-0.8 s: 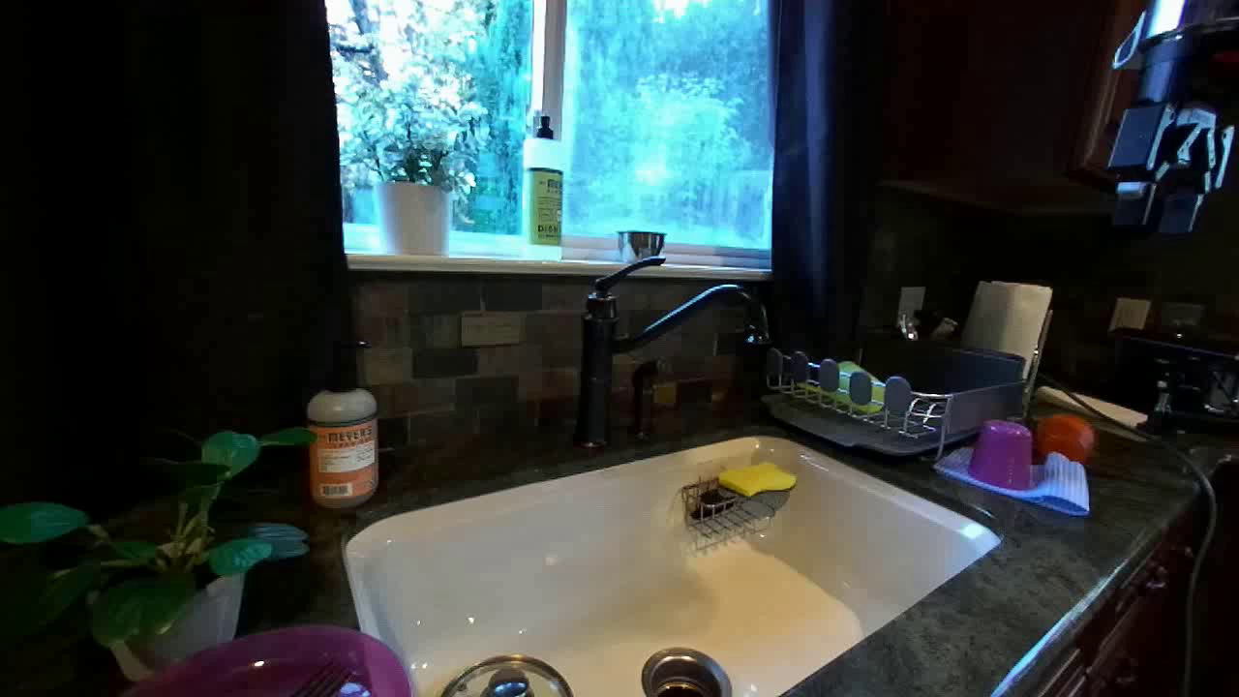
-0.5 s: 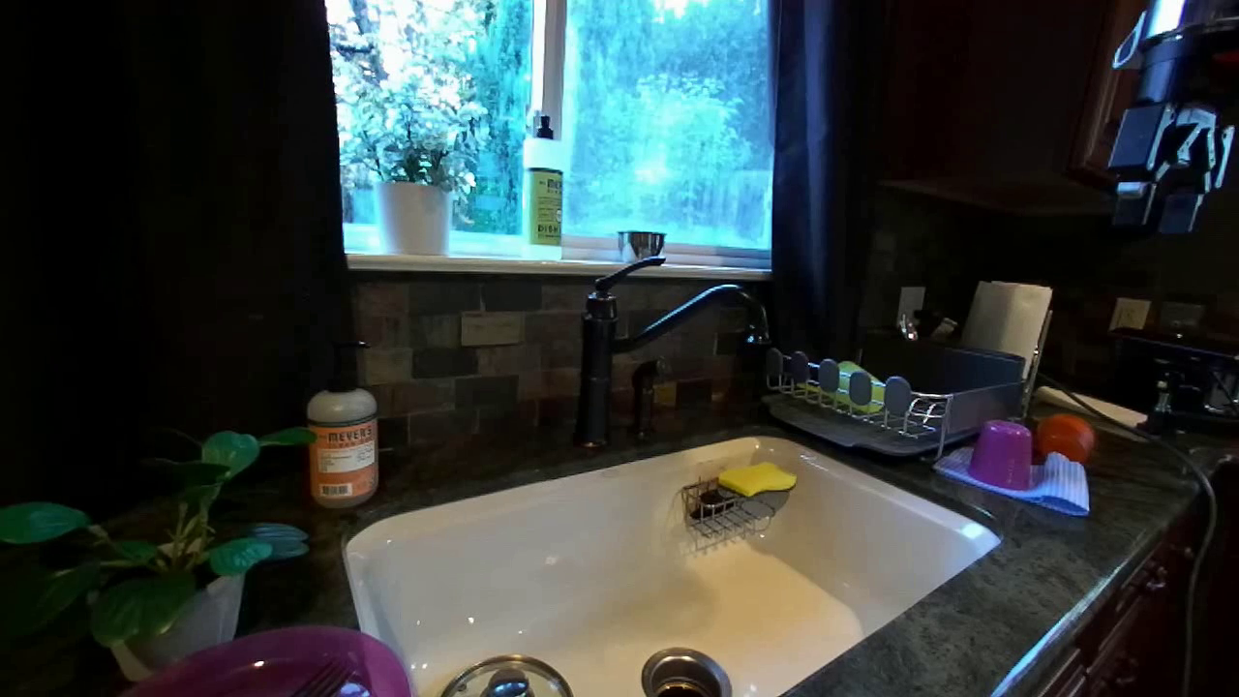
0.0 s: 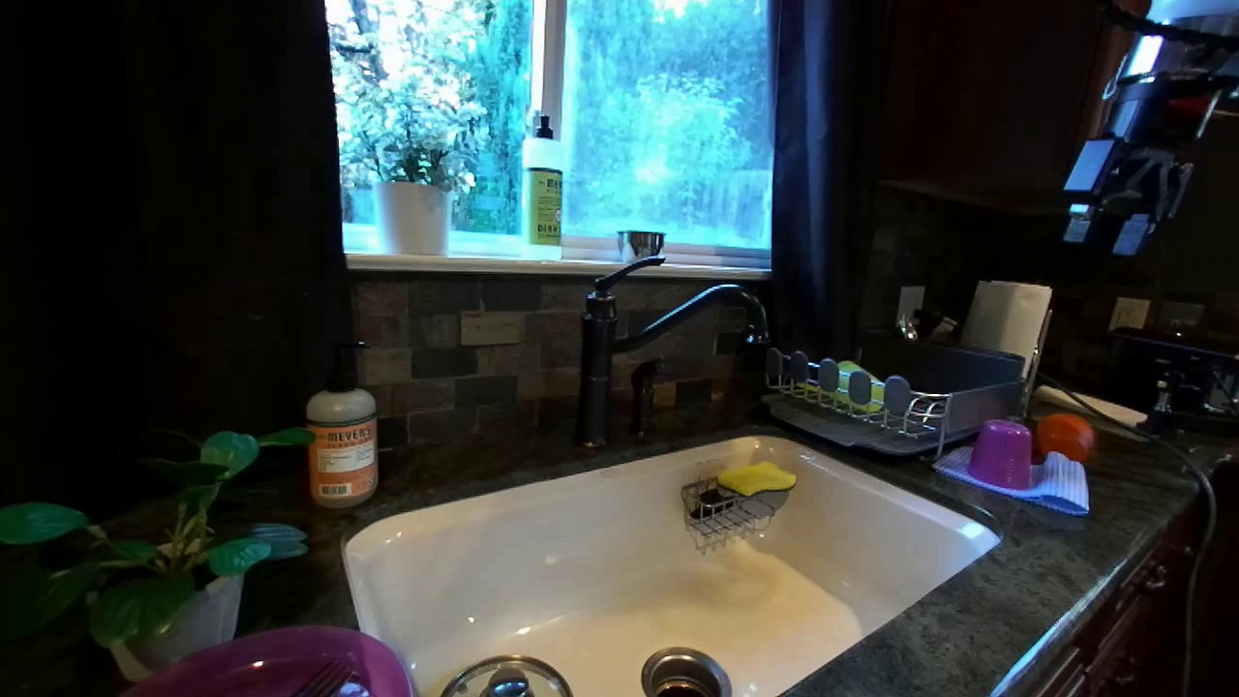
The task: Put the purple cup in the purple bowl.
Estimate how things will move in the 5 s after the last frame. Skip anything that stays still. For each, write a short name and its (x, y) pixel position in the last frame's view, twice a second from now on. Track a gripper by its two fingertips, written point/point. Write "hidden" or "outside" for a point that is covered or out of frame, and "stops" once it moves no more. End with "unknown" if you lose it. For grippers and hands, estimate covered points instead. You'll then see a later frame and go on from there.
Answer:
purple cup: (1001, 455) (1001, 455) (1001, 455) (1001, 455) (1001, 455) (998, 456) (1012, 431) (1034, 392) (1001, 355) (960, 340) (835, 362)
gripper: (1122, 257)/(1076, 247) (1132, 338)/(1089, 341) (1096, 344)/(1066, 351) (1076, 403)/(1059, 409) (1038, 421)/(1023, 432) (1011, 432)/(1001, 440) (1010, 422)/(1002, 430) (1040, 372)/(1046, 371) (990, 316)/(1020, 317) (972, 315)/(1004, 316) (823, 318)/(869, 327)

